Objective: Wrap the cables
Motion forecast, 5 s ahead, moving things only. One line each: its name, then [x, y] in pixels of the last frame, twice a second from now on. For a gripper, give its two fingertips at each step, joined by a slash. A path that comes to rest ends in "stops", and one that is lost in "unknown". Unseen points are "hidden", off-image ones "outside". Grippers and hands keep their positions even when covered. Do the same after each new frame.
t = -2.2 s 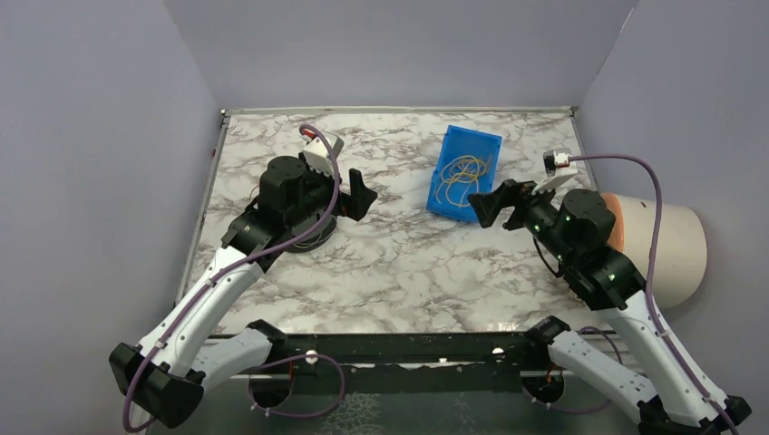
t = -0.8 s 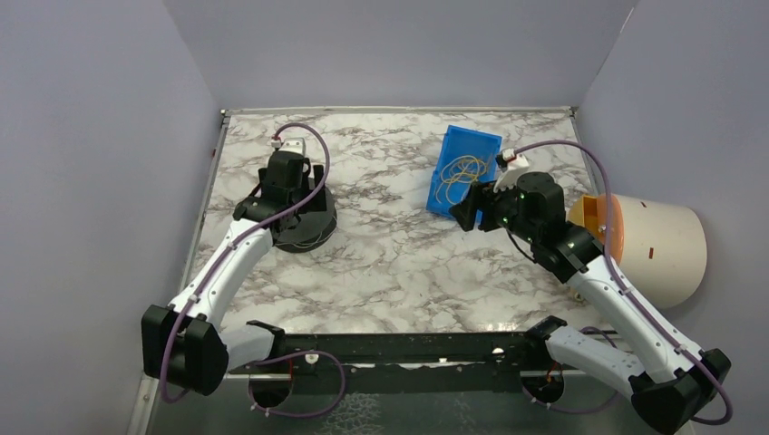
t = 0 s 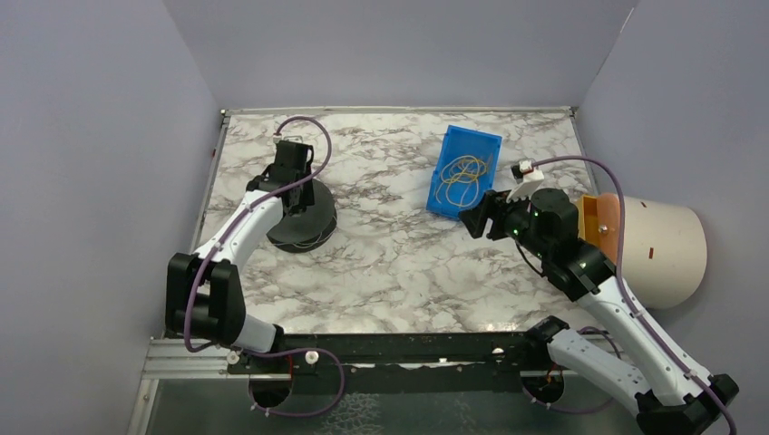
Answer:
dark grey cable spool: [302, 216] [302, 216] [305, 214] [318, 210] [350, 211] [370, 213] stops
robot's left gripper: [287, 198]/[304, 197] [292, 206]/[292, 206] [303, 205]/[303, 205] [323, 205]/[323, 205] [365, 206]/[365, 206] [376, 209]/[377, 209] [373, 192]/[379, 193] [358, 187]/[369, 190] [349, 201]/[363, 205] [339, 210]/[357, 217] [325, 205]/[356, 215]
robot's right gripper: [461, 214]/[481, 209] [461, 217]/[483, 212] [462, 218]/[484, 213] [462, 218]/[484, 213] [462, 218]/[485, 214] [463, 218]/[486, 214] [462, 218]/[485, 214] [461, 206]/[483, 205] [456, 176]/[480, 178] [453, 164]/[476, 166] [459, 167]/[478, 171]

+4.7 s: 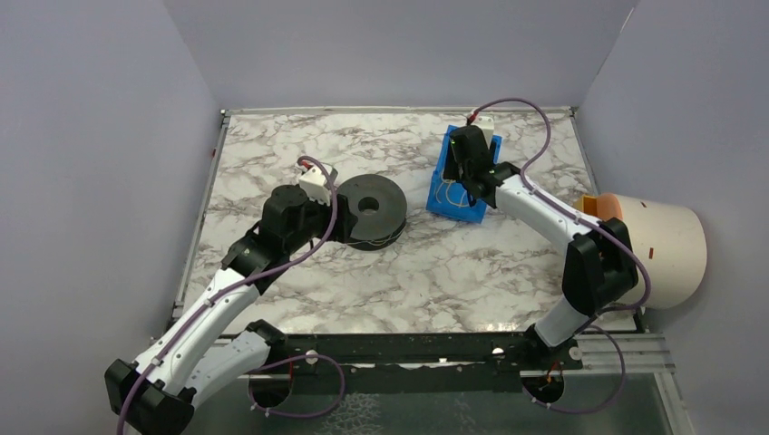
yellow cable: [461, 181] [461, 181] [461, 181] [461, 181] [461, 181] [461, 181] [461, 181] [461, 181] [462, 179] [466, 167] [475, 150]
robot's left gripper: [335, 209]/[357, 217] [321, 204]/[355, 214] stops
robot's right gripper: [454, 166]/[475, 169] [461, 164]/[479, 168] [462, 162]/[477, 169] [458, 152]/[470, 160] [454, 153]/[464, 161] [453, 153]/[461, 160] [453, 149]/[459, 155] [457, 155]/[458, 155] [461, 148]/[461, 148] [471, 113]/[471, 113] [483, 84]/[483, 84]

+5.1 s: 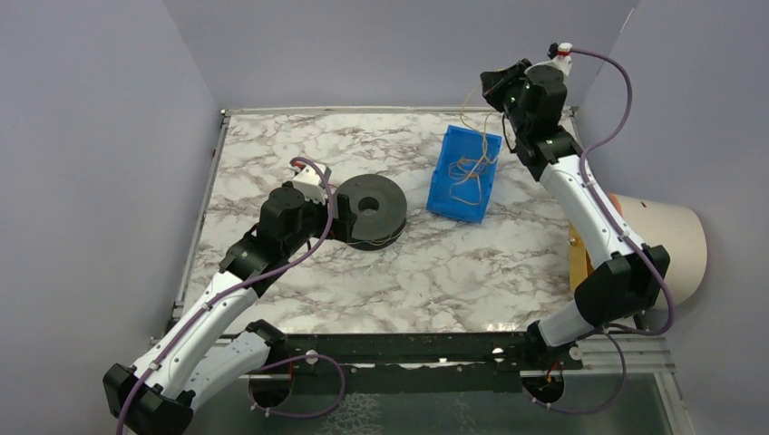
yellow cable: [477, 145] [488, 107] [510, 108] [506, 152] [499, 185] [484, 201] [483, 197] [496, 199] [494, 205] [480, 217] [466, 242]
robot's left gripper: [321, 205]/[356, 215] [321, 205]/[355, 215] [324, 206]/[358, 217] [355, 215]/[381, 233] [391, 226]/[407, 251] [437, 254]/[443, 290] [458, 254]/[460, 292] [458, 267]/[459, 281] [453, 275]/[453, 275] [441, 279]/[441, 279] [437, 288]/[437, 288]
robot's right gripper: [487, 75]/[487, 75] [505, 33]/[505, 33] [528, 27]/[528, 27] [521, 82]/[521, 82] [504, 122]/[504, 122] [505, 145]/[505, 145] [500, 138]/[500, 138] [513, 137]/[513, 137] [510, 124]/[510, 124] [490, 151]/[490, 151] [486, 192]/[490, 194]

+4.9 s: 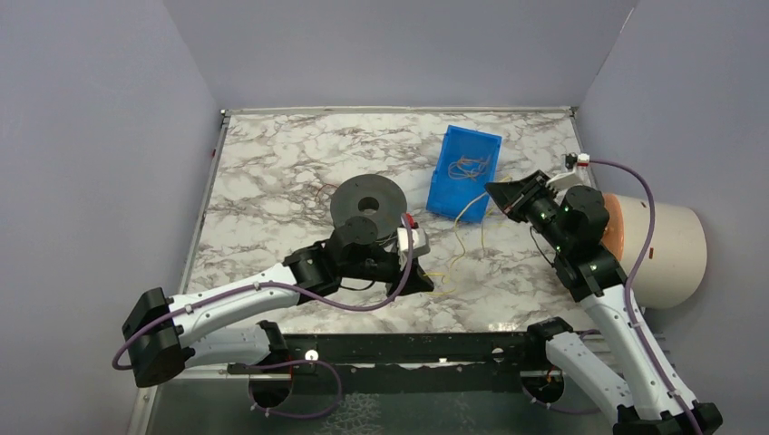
yellow cable: [469, 237] [460, 258] [451, 263] [441, 278] [440, 284] [438, 285] [436, 284] [438, 268] [442, 247] [445, 248] [447, 253]
robot's left gripper: [435, 288]/[435, 288] [441, 291]/[441, 291] [442, 279]/[442, 279] [436, 289]/[436, 289] [435, 296]/[435, 296] [434, 299]/[434, 299] [431, 281]/[434, 297] [420, 253]/[429, 276] [414, 241]/[427, 262] [429, 237]/[436, 251] [437, 244]/[437, 244]
robot's right gripper: [489, 185]/[490, 185] [476, 209]/[486, 214] [466, 231]/[476, 229] [454, 261]/[457, 250] [447, 274]/[446, 263] [436, 280]/[435, 278] [438, 275]/[438, 275] [448, 256]/[448, 256] [454, 226]/[454, 226] [456, 216]/[456, 216] [463, 215]/[463, 215]

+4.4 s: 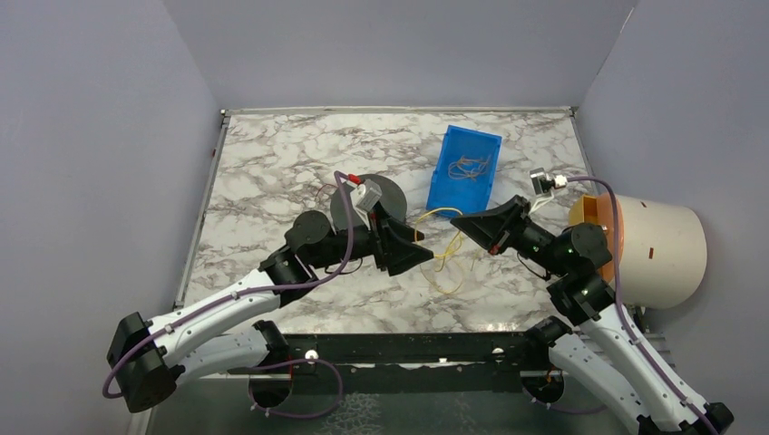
yellow cable: [445, 248] [447, 252] [449, 257] [448, 264] [436, 278] [430, 285] [428, 289] [428, 292] [431, 286] [438, 276] [446, 267]
robot's left gripper: [426, 236]/[434, 253] [436, 243]/[436, 244] [438, 255]/[438, 255] [437, 275]/[437, 275] [423, 292]/[423, 292] [417, 305]/[417, 305] [416, 308]/[416, 308] [416, 307]/[416, 307] [415, 302]/[416, 306] [402, 254]/[414, 276] [378, 221]/[402, 239]
robot's right gripper: [454, 217]/[454, 217] [461, 214]/[461, 214] [467, 220]/[467, 220] [462, 234]/[471, 226] [465, 262]/[471, 239] [447, 276]/[445, 256] [432, 289]/[428, 272] [423, 294]/[419, 283] [421, 286]/[421, 286] [429, 262]/[429, 262] [454, 231]/[454, 231]

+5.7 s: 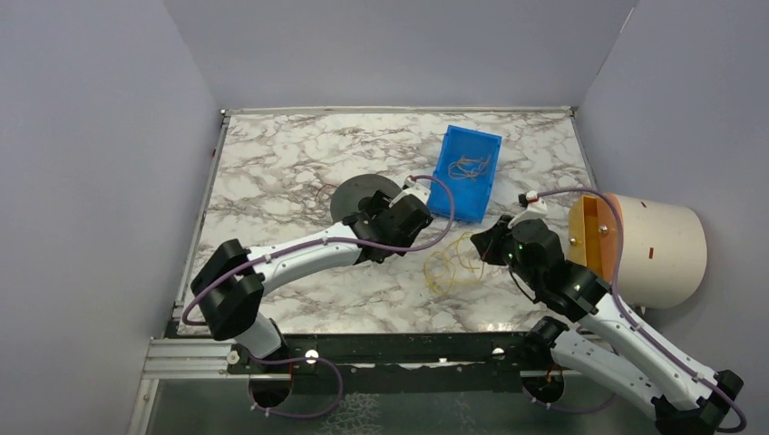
dark grey cable spool: [370, 213] [370, 213] [370, 213] [366, 207] [374, 207] [380, 221] [382, 239] stops
yellow cable: [453, 263] [458, 264] [458, 266] [458, 266] [456, 264] [451, 259] [443, 254] [435, 255] [428, 254] [423, 251] [421, 250]
robot's left gripper: [373, 219]/[398, 236] [384, 217]/[404, 236] [382, 216]/[394, 230] [381, 211]/[384, 215] [378, 195]/[378, 195] [374, 205]/[374, 205] [376, 228]/[376, 228] [377, 230]/[378, 231] [370, 226]/[376, 228] [361, 224]/[375, 228] [363, 224]/[383, 229]
robot's right gripper: [475, 237]/[475, 237] [488, 241]/[488, 241] [488, 243]/[488, 243] [488, 243]/[488, 243] [479, 240]/[479, 240] [467, 231]/[467, 231] [446, 223]/[446, 223] [427, 220]/[427, 220] [413, 219]/[413, 219] [405, 221]/[405, 221] [403, 215]/[403, 215]

